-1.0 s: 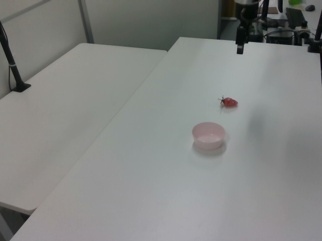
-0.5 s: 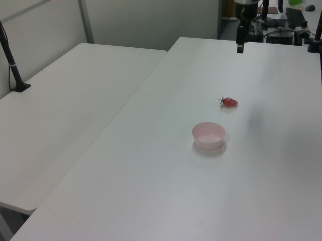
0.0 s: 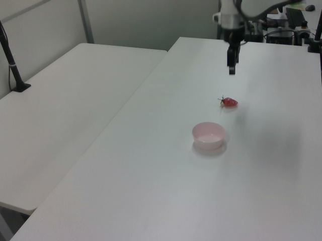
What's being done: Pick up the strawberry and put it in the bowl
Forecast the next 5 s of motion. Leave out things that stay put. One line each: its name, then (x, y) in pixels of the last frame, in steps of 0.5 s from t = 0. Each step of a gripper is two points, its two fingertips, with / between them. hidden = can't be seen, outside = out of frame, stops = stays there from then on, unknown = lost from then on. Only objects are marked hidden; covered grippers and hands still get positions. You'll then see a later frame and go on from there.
red strawberry: (229, 102) (229, 102) (229, 102) (229, 104) (229, 103) (229, 103) (229, 103) (229, 103) (227, 98) (226, 86) (222, 103)
gripper: (236, 63)/(233, 74) (229, 89)/(226, 100) (230, 94)/(229, 105) (231, 102)/(230, 110) (228, 96)/(227, 102) (228, 93)/(228, 101) (226, 100)/(227, 108) (227, 103)/(227, 108) (225, 98)/(225, 104) (224, 84)/(224, 90) (219, 105)/(220, 111)

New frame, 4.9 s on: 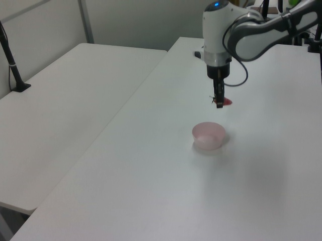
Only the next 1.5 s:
red strawberry: (223, 101) (212, 124) (207, 139) (213, 136)
gripper: (219, 102)/(220, 109) (210, 123)/(209, 130) (210, 121)/(205, 138) (231, 66)/(225, 79)

